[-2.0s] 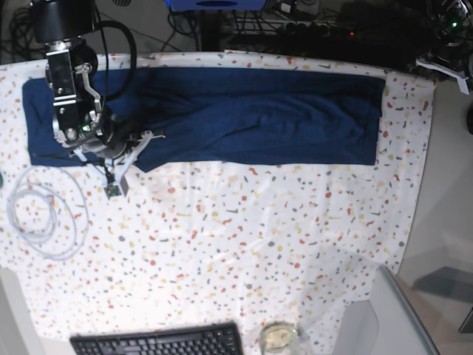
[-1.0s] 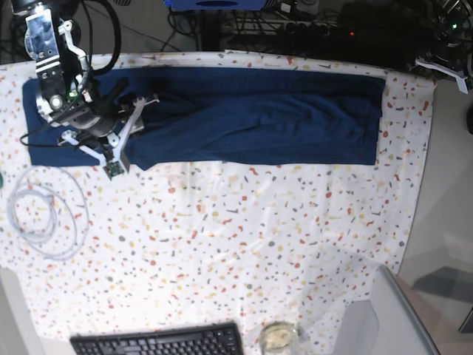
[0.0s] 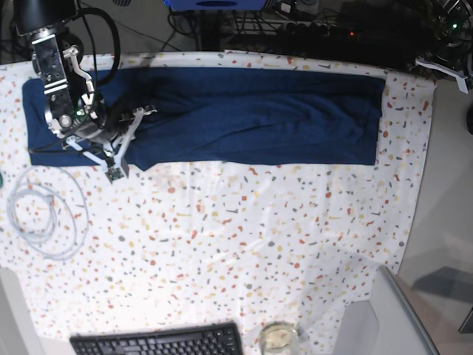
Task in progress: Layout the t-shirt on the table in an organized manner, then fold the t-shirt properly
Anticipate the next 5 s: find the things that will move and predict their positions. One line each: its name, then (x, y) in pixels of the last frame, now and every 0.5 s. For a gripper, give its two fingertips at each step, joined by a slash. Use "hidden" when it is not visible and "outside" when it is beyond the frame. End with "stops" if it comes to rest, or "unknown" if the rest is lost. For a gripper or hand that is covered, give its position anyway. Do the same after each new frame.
robot's left gripper: (443, 74)/(443, 74) (443, 74)/(443, 74) (444, 74)/(444, 74) (444, 74)/(444, 74) (444, 75)/(444, 75) (446, 74)/(446, 75) (445, 75)/(445, 75) (421, 94)/(421, 94) (399, 112)/(366, 119) (381, 119)/(351, 128) (367, 120)/(359, 122)
robot's right gripper: (131, 143)/(124, 145) (131, 135)/(130, 136) (133, 106)/(132, 106) (137, 103)/(132, 105) (150, 152)/(144, 154) (126, 138)/(126, 138) (116, 142)/(115, 142) (118, 160)/(117, 160) (122, 152)/(121, 152) stops

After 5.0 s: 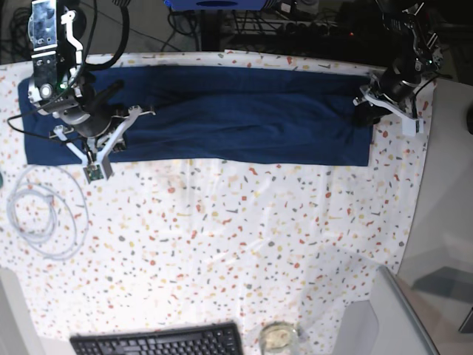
navy blue t-shirt: (198, 115) (221, 115) (209, 114) (193, 114) (176, 115) (174, 115) stops
robot's left gripper: (367, 120)/(359, 122) (394, 129)/(391, 130) (358, 128)/(354, 128) (254, 132)/(251, 130) (216, 132)/(213, 130) (211, 124)/(208, 123) (199, 120)/(196, 117) (202, 123)/(191, 115) (175, 108)/(154, 88) (205, 116)/(205, 116) (229, 120)/(229, 120)
robot's right gripper: (122, 152)/(121, 152) (115, 153)/(114, 153) (88, 157)/(87, 157) (83, 158)/(82, 158) (83, 157)/(82, 157) (83, 158)/(82, 158) (84, 154)/(83, 154) (84, 153)/(83, 153) (84, 153)/(83, 153) (84, 154)/(83, 154) (85, 157)/(84, 157)

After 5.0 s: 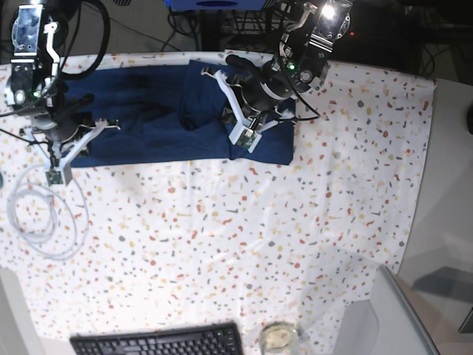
robot's left gripper: (229, 120)/(229, 120) (209, 137)/(208, 137) (163, 157)/(163, 157) (272, 134)/(272, 134) (280, 109)/(280, 109) (279, 129)/(279, 129) (286, 130)/(286, 130) (378, 124)/(378, 124) (359, 116)/(359, 116) (314, 122)/(314, 122) (298, 122)/(298, 122)
robot's right gripper: (85, 157)/(84, 157) (85, 157)/(84, 157) (87, 159)/(86, 159) (147, 145)/(146, 145) (208, 111)/(208, 111) (206, 139)/(206, 139) (184, 161)/(184, 161) (70, 155)/(43, 148) (57, 141)/(39, 124) (82, 137)/(62, 124) (97, 122)/(81, 118)

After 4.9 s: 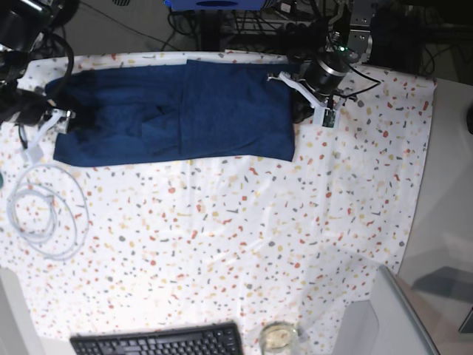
navy blue t-shirt: (175, 112) (177, 112) (179, 112) (175, 113) (179, 113) (183, 112) (186, 112) stops
robot's left gripper: (298, 122)/(298, 122) (297, 122)/(297, 122) (288, 122)/(288, 122) (257, 123)/(257, 123) (244, 124)/(244, 124) (246, 124)/(246, 124) (247, 123)/(247, 123) (321, 117)/(321, 117) (374, 96)/(374, 96) (379, 95)/(379, 95) (380, 95)/(380, 95)
robot's right gripper: (93, 125)/(73, 118) (95, 119)/(87, 117) (100, 119)/(98, 119) (124, 127)/(121, 128) (156, 122)/(153, 123) (186, 120)/(183, 121) (195, 116)/(192, 117) (202, 114)/(186, 119) (235, 114)/(219, 125) (221, 150)/(208, 156) (244, 103)/(243, 104)

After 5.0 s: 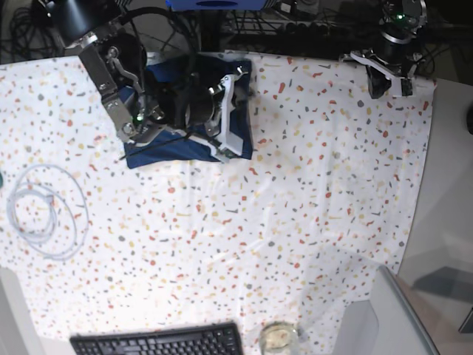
robot's left gripper: (380, 95)/(380, 95) (380, 95)/(380, 95) (380, 100)/(380, 100) (380, 98)/(380, 98) (378, 94)/(378, 94) (377, 94)/(377, 94) (351, 97)/(351, 97) (313, 124)/(313, 124) (244, 109)/(244, 109) (245, 121)/(245, 121) (302, 119)/(266, 123)
robot's right gripper: (244, 103)/(243, 104) (237, 113)/(237, 113) (230, 103)/(230, 103) (226, 125)/(225, 125) (232, 107)/(232, 107) (238, 122)/(238, 123) (153, 132)/(152, 133) (160, 148)/(159, 148) (119, 159)/(119, 159) (101, 160)/(100, 160) (94, 151)/(94, 151)

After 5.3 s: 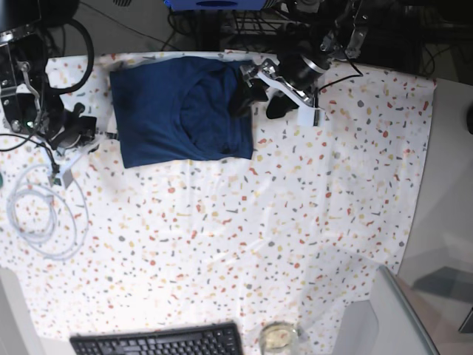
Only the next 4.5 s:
navy blue t-shirt: (183, 110) (185, 109) (196, 109) (199, 129) (174, 136) (168, 136) (166, 140) (166, 144) stops
robot's left gripper: (271, 116)/(239, 116) (247, 120)/(224, 120) (257, 137)/(251, 134) (215, 186)/(212, 178) (170, 188)/(168, 180) (158, 186)/(158, 178) (149, 189)/(149, 181) (150, 210)/(147, 182) (146, 208)/(146, 177) (154, 245)/(147, 211)
robot's right gripper: (94, 151)/(93, 150) (93, 151)/(93, 151) (74, 145)/(73, 145) (71, 132)/(71, 131) (82, 119)/(82, 119) (116, 99)/(115, 99) (122, 98)/(122, 98) (122, 98)/(122, 98) (122, 100)/(122, 100) (114, 103)/(113, 102)

